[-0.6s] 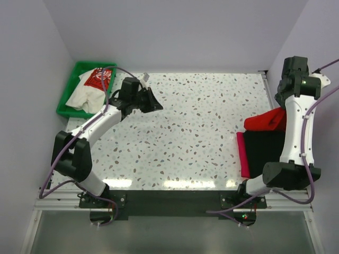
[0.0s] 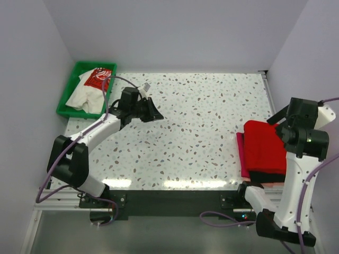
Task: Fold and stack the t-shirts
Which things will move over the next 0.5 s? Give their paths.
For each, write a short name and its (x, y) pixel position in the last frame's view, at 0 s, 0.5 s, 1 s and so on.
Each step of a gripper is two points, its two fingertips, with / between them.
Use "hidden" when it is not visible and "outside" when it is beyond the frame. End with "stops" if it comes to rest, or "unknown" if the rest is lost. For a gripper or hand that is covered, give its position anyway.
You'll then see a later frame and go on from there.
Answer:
robot's left gripper: (162, 117)/(163, 117) (155, 114)/(157, 114)
robot's right gripper: (276, 123)/(293, 142) (244, 120)/(260, 133)

